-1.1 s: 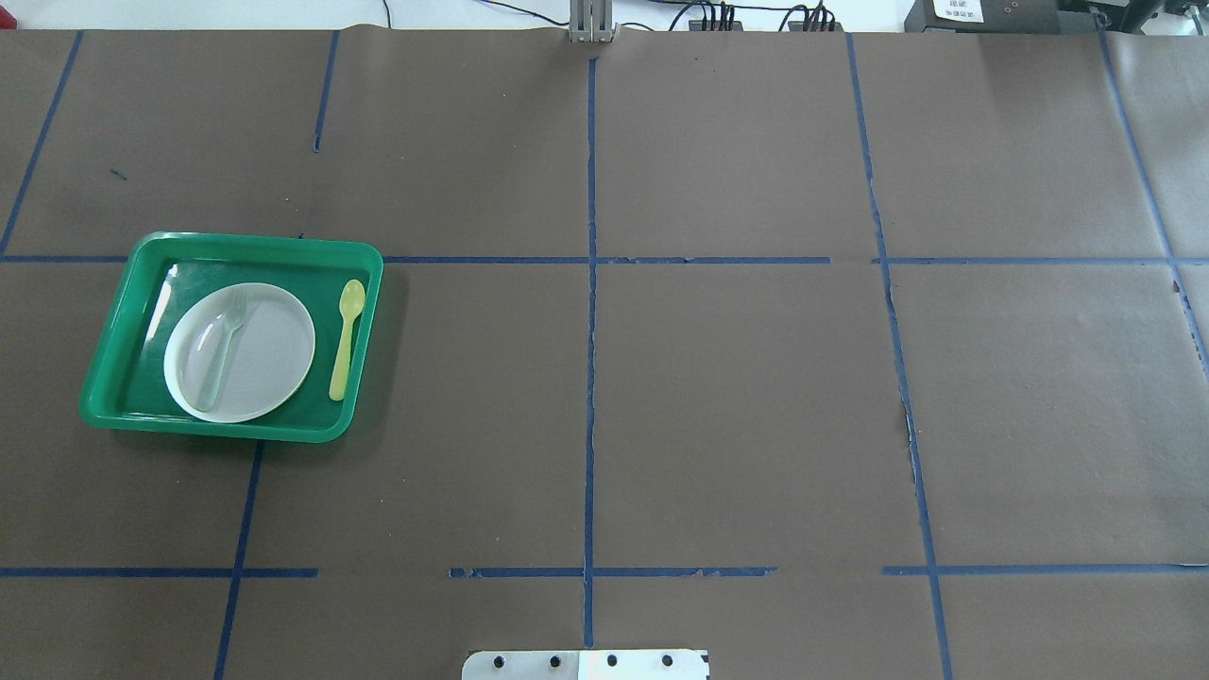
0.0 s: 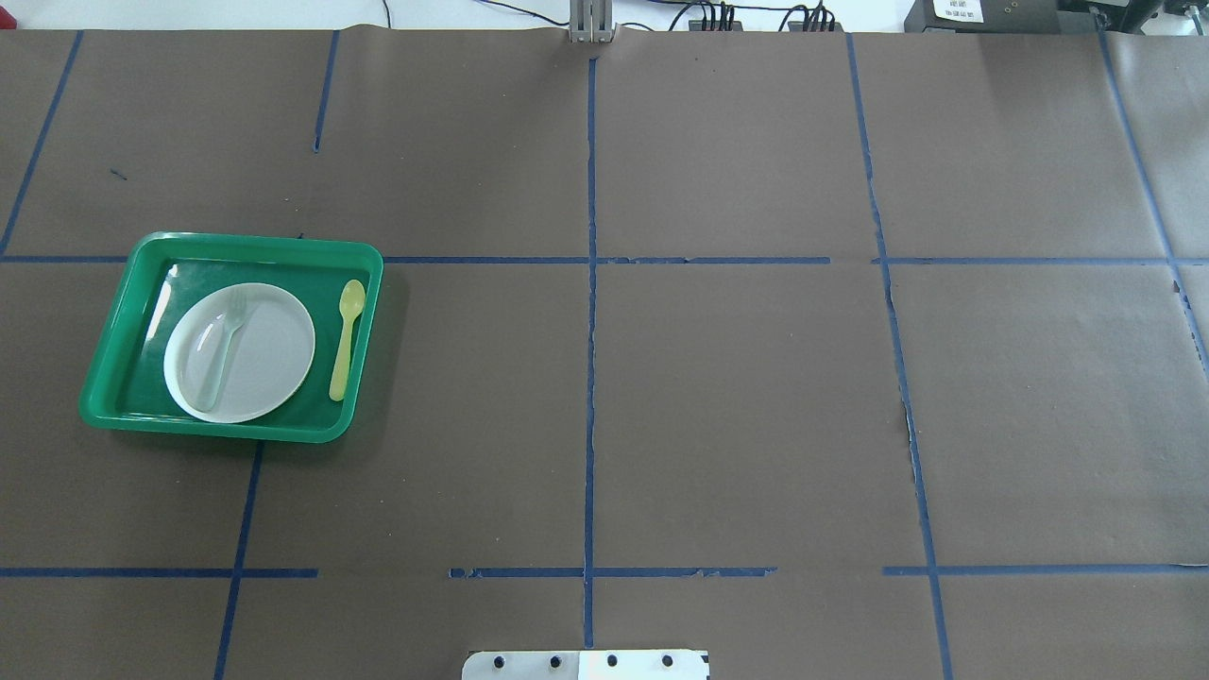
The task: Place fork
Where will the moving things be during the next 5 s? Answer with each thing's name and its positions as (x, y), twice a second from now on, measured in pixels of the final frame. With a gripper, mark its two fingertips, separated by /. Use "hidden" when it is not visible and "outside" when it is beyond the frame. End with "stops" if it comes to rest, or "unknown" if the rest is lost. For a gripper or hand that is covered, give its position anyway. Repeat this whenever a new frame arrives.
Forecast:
pale translucent plastic fork: (225, 351) (225, 351) (225, 351) (225, 351) (225, 351) (225, 351) (225, 351) (225, 350) (217, 344) (191, 330) (155, 317)
robot's left gripper: outside (15, 258)/(99, 255) (107, 294)/(181, 297) (160, 323)/(230, 327) (179, 334)/(246, 339) (188, 339)/(246, 344) (197, 343)/(245, 347) (206, 345)/(242, 348) (220, 346)/(231, 347) (184, 319)/(195, 319) (152, 314)/(164, 314)

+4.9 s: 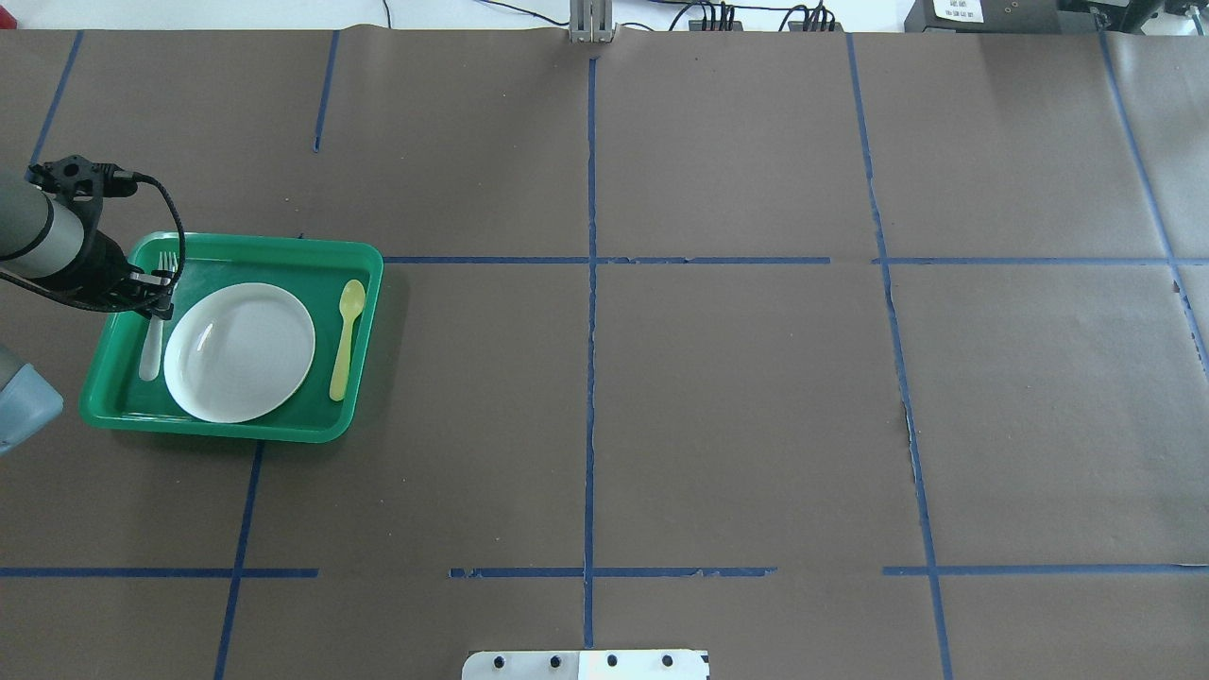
pale translucent plastic fork: (157, 315) (136, 329) (137, 337) (145, 342) stops
robot's left gripper: (154, 314)/(165, 314) (133, 326)/(145, 326) (126, 332)/(138, 333) (130, 334)/(142, 334) (99, 322)/(168, 324) (60, 260)/(134, 267) outside outside outside outside outside

